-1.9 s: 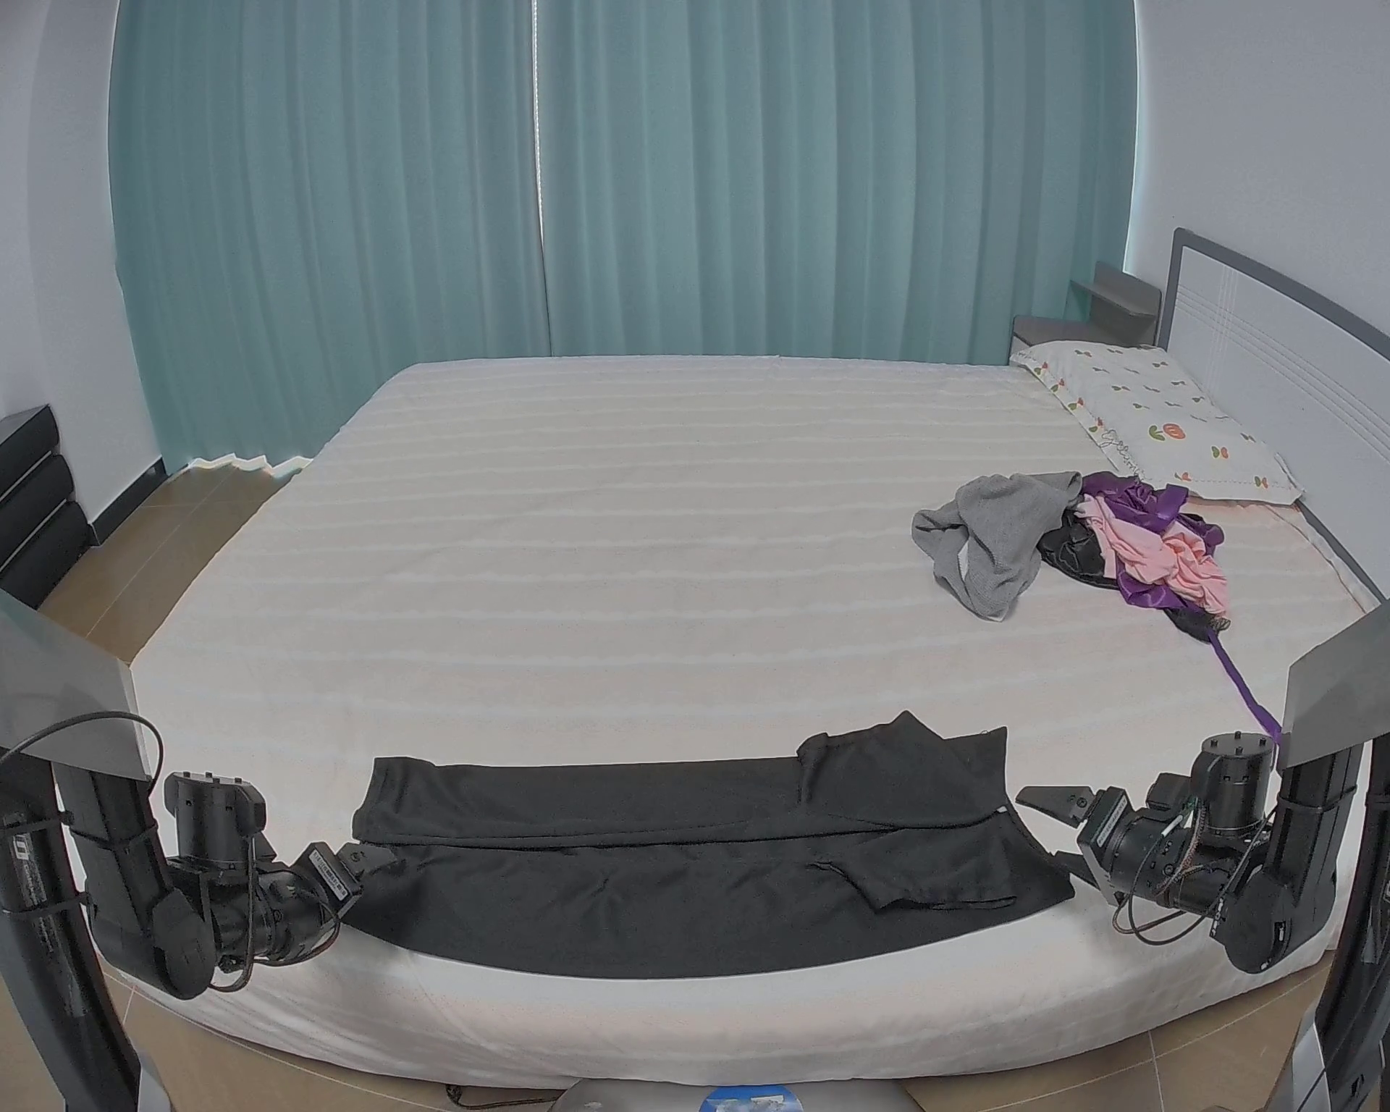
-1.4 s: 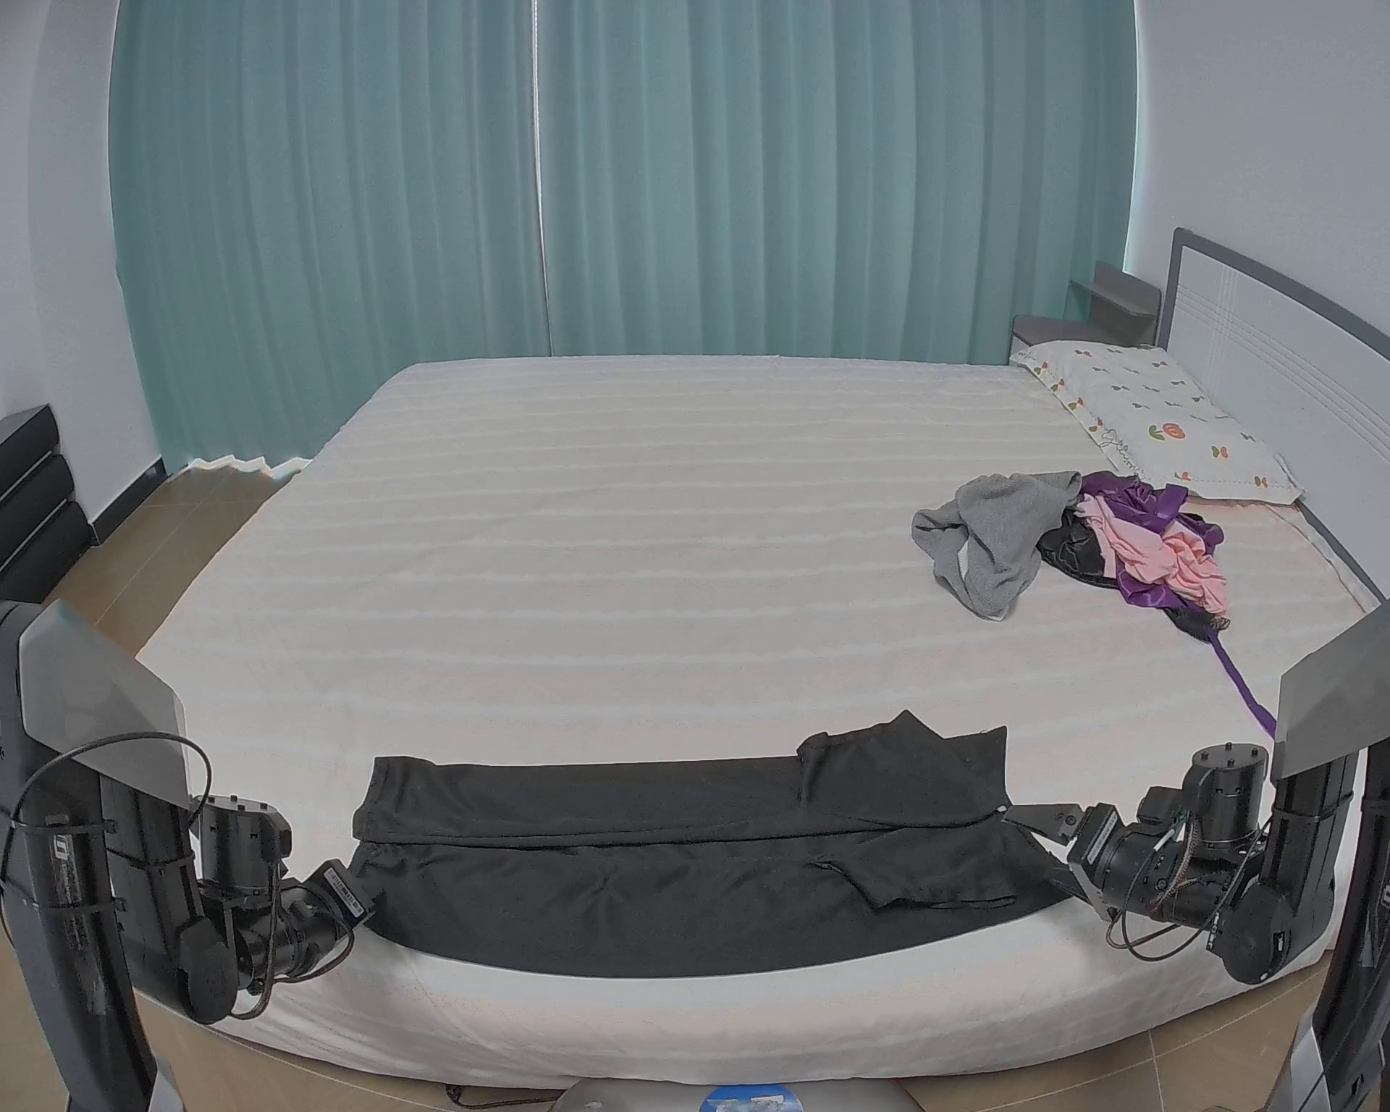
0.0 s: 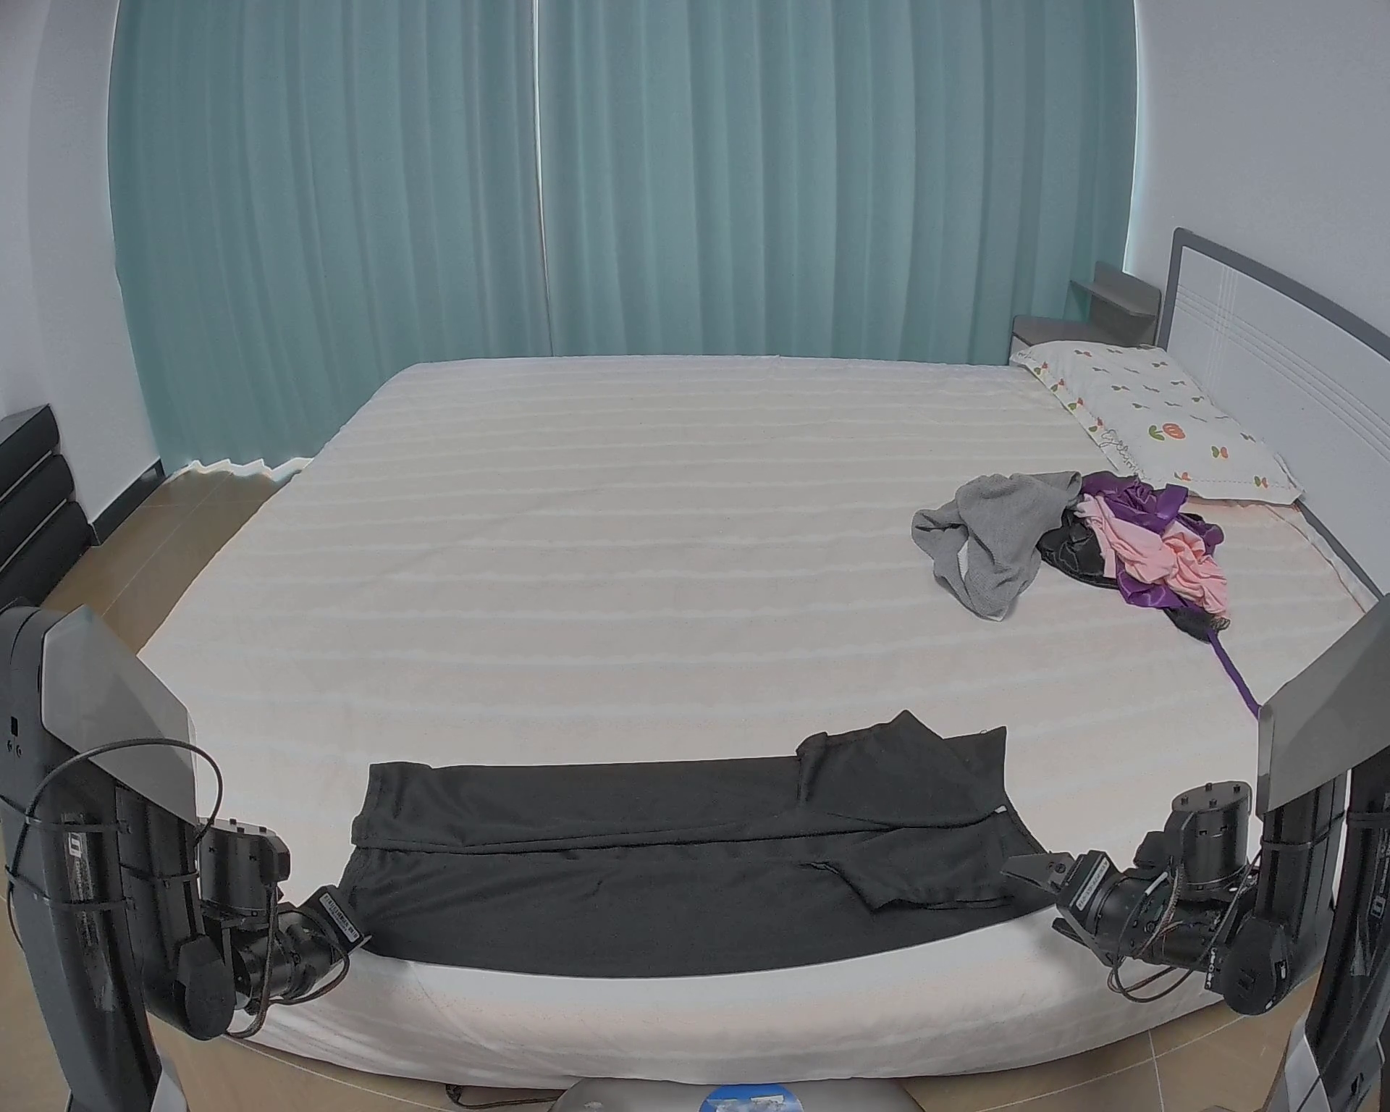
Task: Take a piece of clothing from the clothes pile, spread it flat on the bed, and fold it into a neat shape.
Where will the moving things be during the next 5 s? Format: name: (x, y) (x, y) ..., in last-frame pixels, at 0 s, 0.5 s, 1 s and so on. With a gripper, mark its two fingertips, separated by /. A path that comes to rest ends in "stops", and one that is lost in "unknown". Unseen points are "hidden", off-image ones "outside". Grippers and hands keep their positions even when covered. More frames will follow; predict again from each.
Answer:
robot's left gripper: (353, 931)/(356, 928) (353, 931)/(357, 928) (351, 929)/(355, 925) (337, 902)/(341, 898) (329, 904)/(333, 901) (324, 918)/(338, 909) (302, 924)/(364, 875) (298, 857)/(352, 802) (340, 774)/(392, 717) (374, 777)/(427, 725) (384, 762)/(387, 760)
robot's right gripper: (1010, 869)/(1058, 924) (1018, 866)/(1057, 916) (1045, 891)/(1048, 894) (1058, 883)/(1061, 886) (1049, 919)/(1052, 921) (1042, 928)/(1056, 936) (1052, 867)/(1114, 908) (1080, 819)/(1129, 867) (1086, 809)/(1125, 864) (1075, 821)/(1114, 875) (1074, 824)/(1113, 878)

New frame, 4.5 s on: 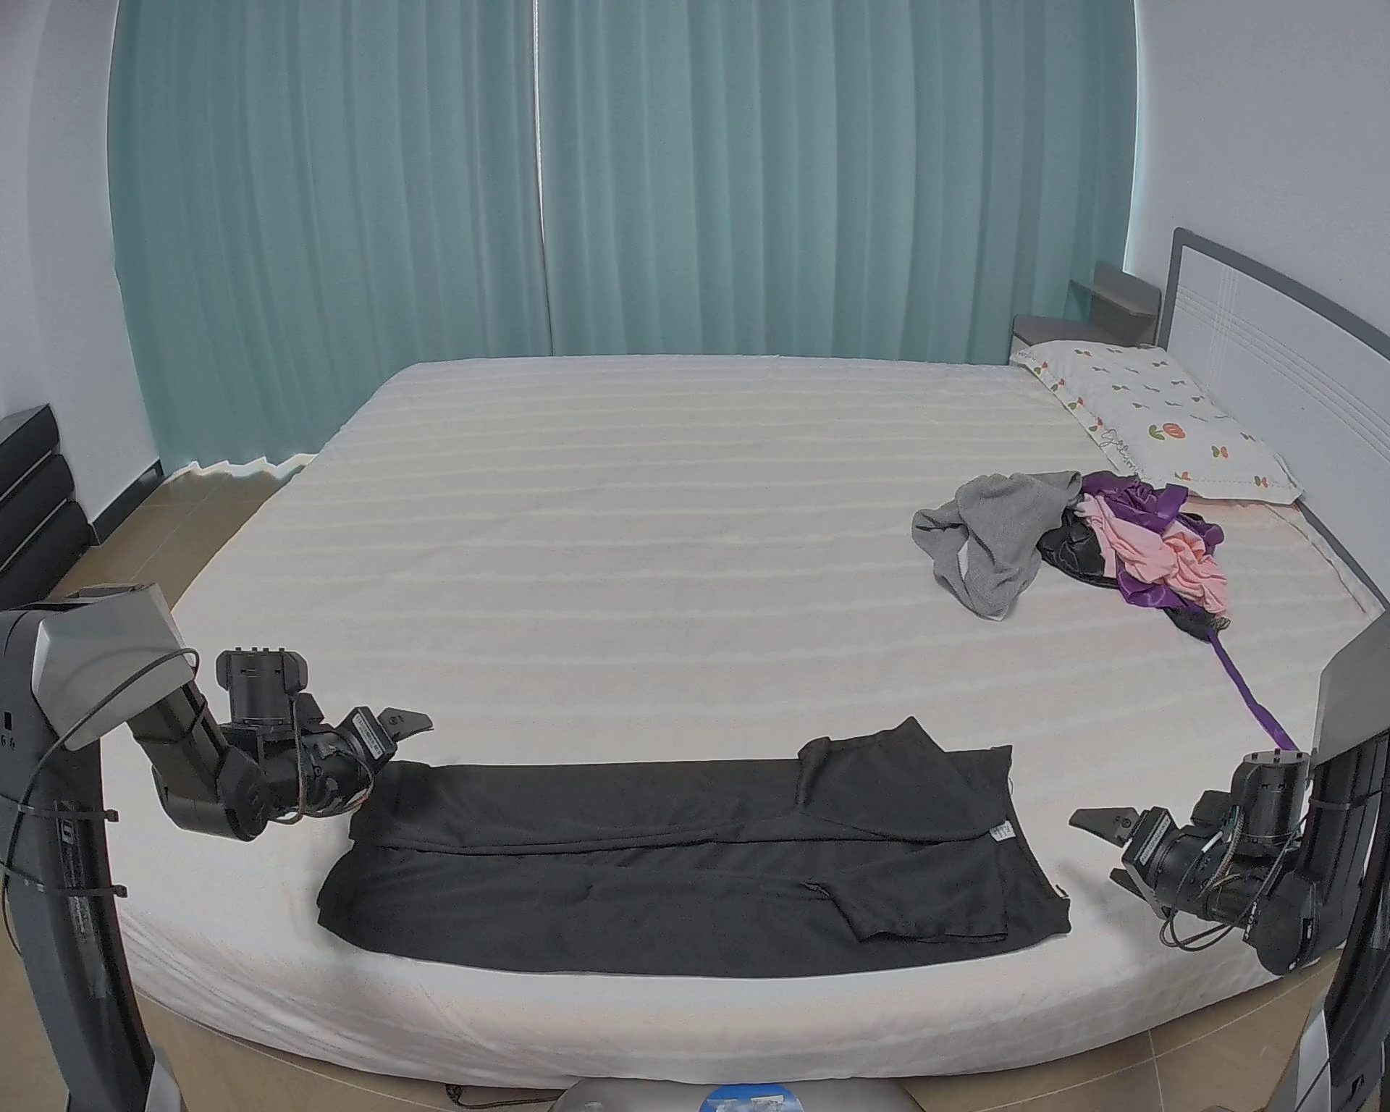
robot's left gripper: (374, 777)/(427, 725) (384, 762)/(387, 760) (363, 753)/(366, 750) (339, 784)/(379, 730) (324, 814)/(371, 765) (320, 876)/(378, 853) (327, 898)/(330, 897) (320, 915)/(324, 913) (289, 906)/(342, 873) (335, 845)/(390, 809) (350, 847)/(406, 816)
robot's right gripper: (1075, 821)/(1114, 875) (1074, 824)/(1113, 878) (1072, 827)/(1113, 881) (1072, 830)/(1112, 883) (1069, 836)/(1109, 890) (1066, 841)/(1107, 894) (1066, 839)/(1107, 892) (1065, 840)/(1106, 893) (1065, 839)/(1106, 892) (1062, 838)/(1104, 890) (1050, 840)/(1093, 891)

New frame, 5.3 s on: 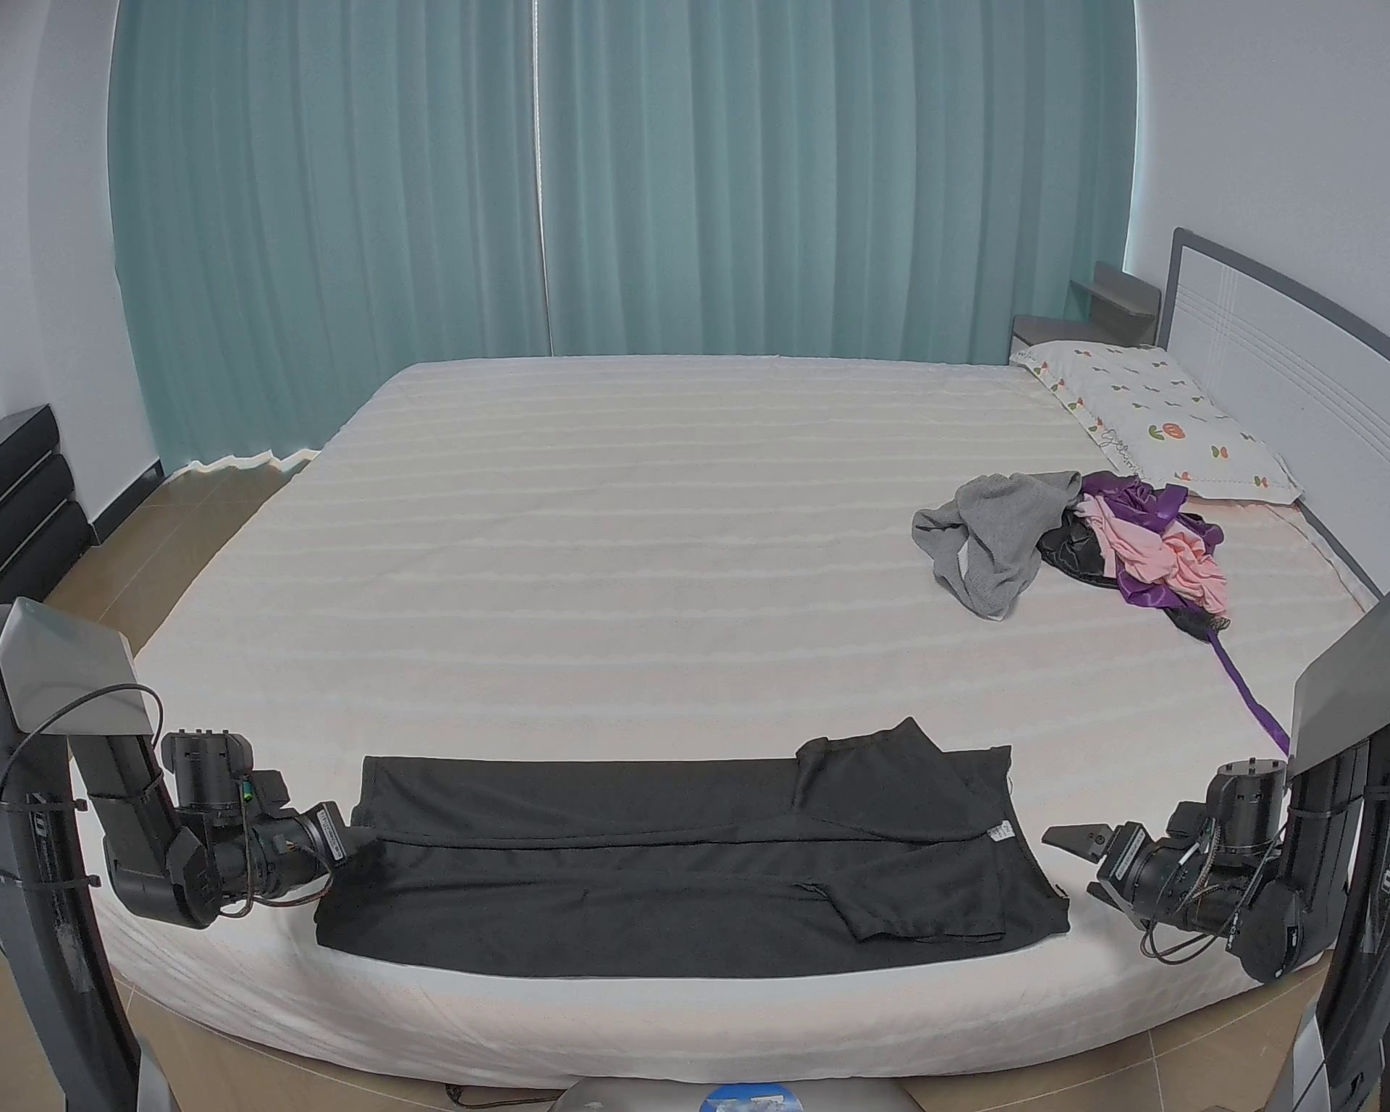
robot's left gripper: (367, 837)/(373, 834) (350, 844)/(368, 834) (344, 850)/(389, 825) (356, 844)/(359, 842) (339, 824)/(342, 822) (340, 830)/(343, 827) (343, 836)/(346, 834) (343, 838)/(346, 836) (312, 845)/(365, 798) (332, 813)/(391, 774) (357, 831)/(423, 805)
robot's right gripper: (1048, 839)/(1091, 889) (1025, 828)/(1071, 874) (980, 813)/(1028, 856) (980, 812)/(1028, 855) (979, 810)/(1025, 853) (974, 813)/(1022, 852) (1004, 840)/(1006, 842) (1013, 831)/(1015, 834) (1008, 799)/(1052, 839) stops

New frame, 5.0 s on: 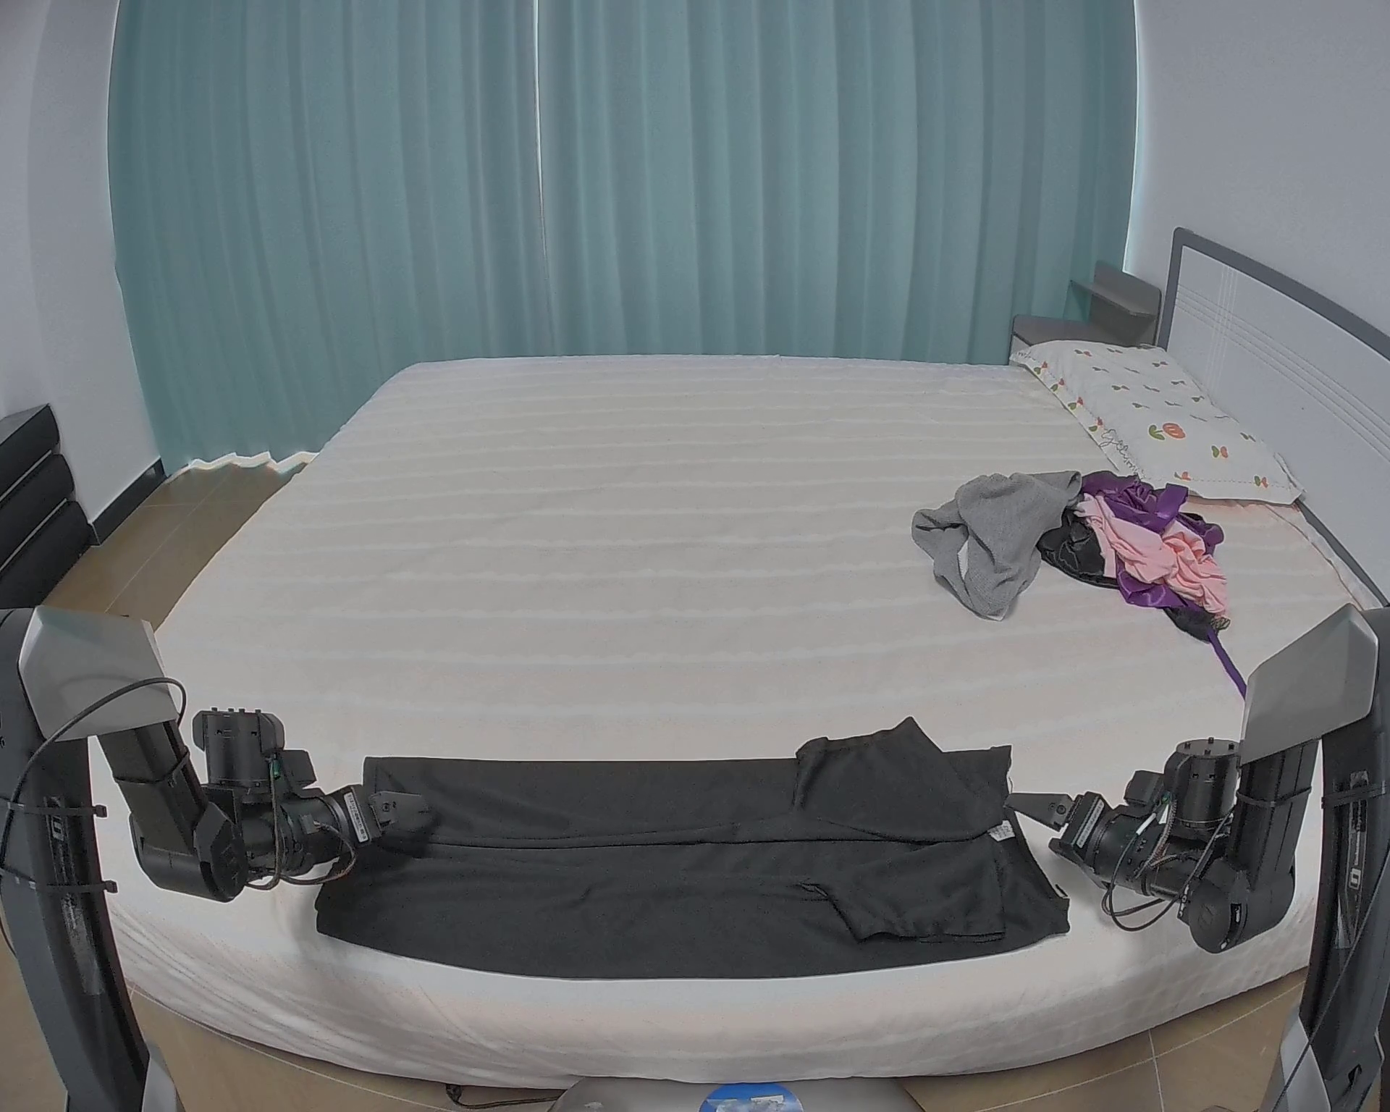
black shirt: (697, 860) (697, 860) (696, 859) (694, 847) (690, 833) (671, 829) (632, 827) (573, 832) (524, 836) stops
robot's left gripper: (357, 831)/(423, 805) (387, 835)/(393, 833) (376, 824)/(380, 823) (374, 817)/(378, 814) (385, 787)/(388, 784) (396, 768)/(400, 765) (438, 767)/(443, 764) (496, 751)/(502, 748) (552, 746)/(558, 743) (568, 778)/(633, 753) (566, 765)/(653, 711)
robot's right gripper: (1012, 803)/(1053, 846) (1012, 804)/(1054, 847) (1024, 799)/(1065, 843) (1045, 788)/(1081, 835) (1044, 790)/(1081, 837) (1042, 794)/(1079, 841) (1041, 795)/(1079, 842) stops

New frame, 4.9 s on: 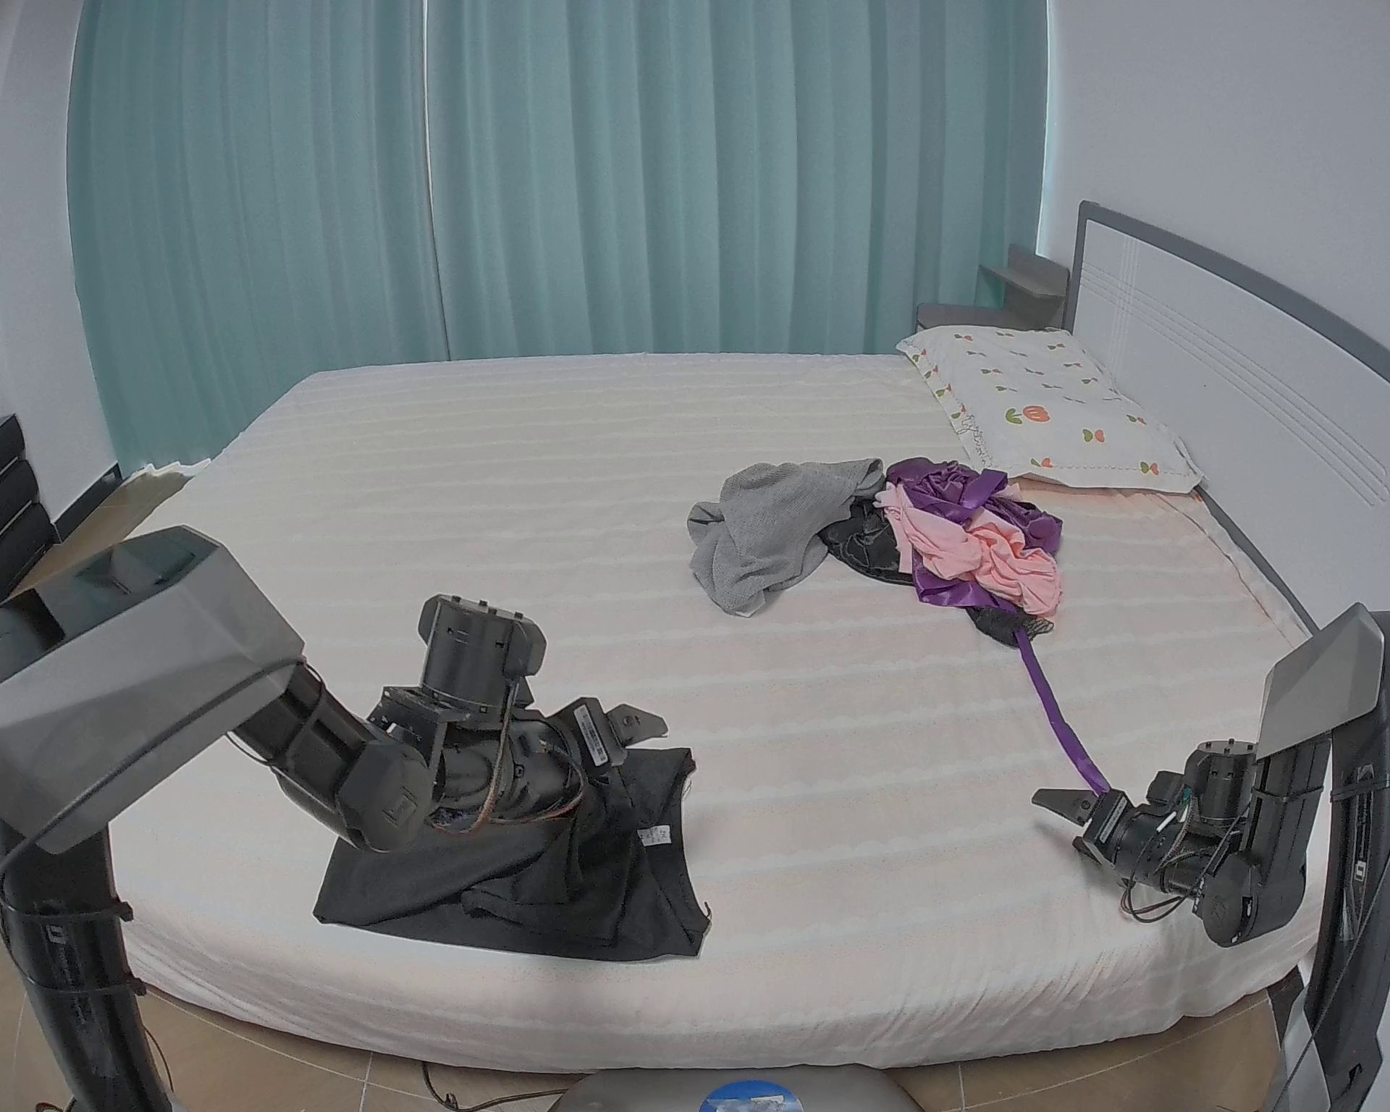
black shirt: (519, 845) (519, 845) (535, 845) (591, 845) (687, 846) (745, 852) stops
robot's left gripper: (571, 780)/(659, 732) (481, 759)/(553, 691) (441, 788)/(487, 704) (423, 804)/(462, 719) (426, 819)/(466, 736) (430, 825)/(471, 743) stops
robot's right gripper: (1038, 800)/(1076, 846) (1008, 787)/(1053, 830) (887, 768)/(954, 803) (800, 727)/(878, 762) (757, 744)/(848, 756) (773, 775)/(869, 761) (773, 824)/(866, 797) (825, 810)/(918, 791) (889, 758)/(980, 758) (816, 765)/(910, 753) (810, 803)/(903, 778)

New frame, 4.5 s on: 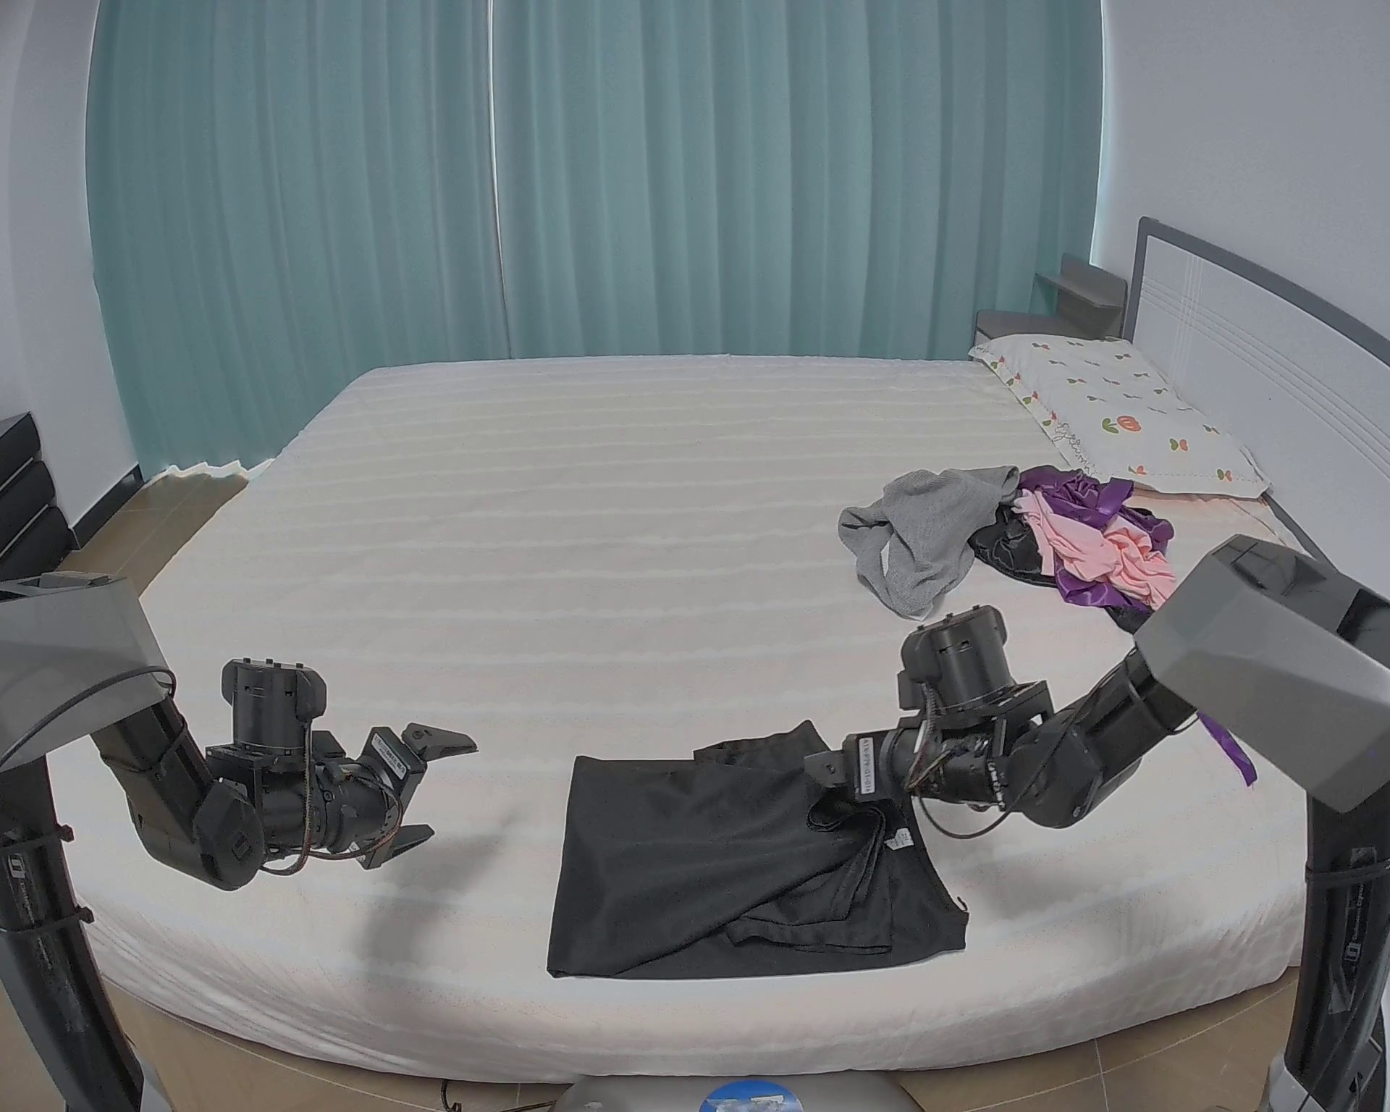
robot's right gripper: (816, 765)/(910, 753) (810, 803)/(903, 778) (907, 761)/(996, 749) (896, 728)/(978, 745) (847, 740)/(924, 768) (874, 757)/(884, 760) (905, 728)/(909, 730) (904, 733)/(921, 741) (876, 759)/(949, 791) (827, 871)/(905, 880) (795, 887)/(876, 892)

